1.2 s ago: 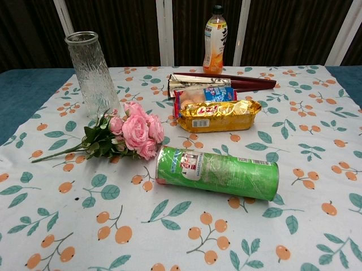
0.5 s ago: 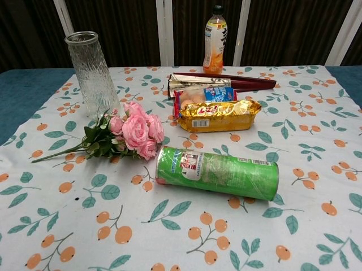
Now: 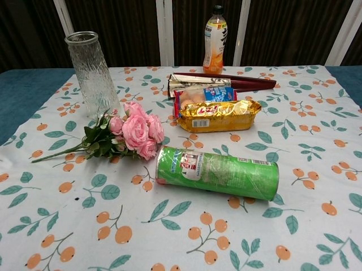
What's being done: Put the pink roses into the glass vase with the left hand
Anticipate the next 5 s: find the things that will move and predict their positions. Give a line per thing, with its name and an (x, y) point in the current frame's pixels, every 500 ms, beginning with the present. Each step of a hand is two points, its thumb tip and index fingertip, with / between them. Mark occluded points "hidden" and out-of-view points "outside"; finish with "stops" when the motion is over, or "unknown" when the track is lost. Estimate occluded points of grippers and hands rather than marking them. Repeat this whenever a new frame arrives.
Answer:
pink rose bouquet: (115, 134) (115, 134) (115, 133) (123, 122) (134, 108) (107, 5) (75, 6) (81, 6) (94, 7) (99, 10) (100, 21)
left robot hand: outside (84, 156)/(92, 102) (101, 144)/(117, 106) (114, 129)/(130, 98) (124, 113)/(140, 86) outside outside outside outside (88, 16)/(93, 0) (68, 26)/(69, 0)

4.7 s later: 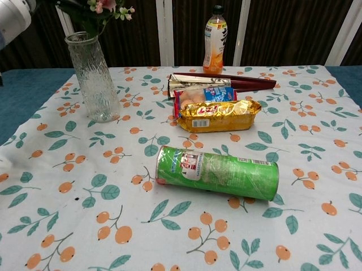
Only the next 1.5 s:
pink rose bouquet: (98, 12) (101, 24) stops
left robot hand: (88, 16)/(93, 0) (62, 30)/(61, 0) outside outside

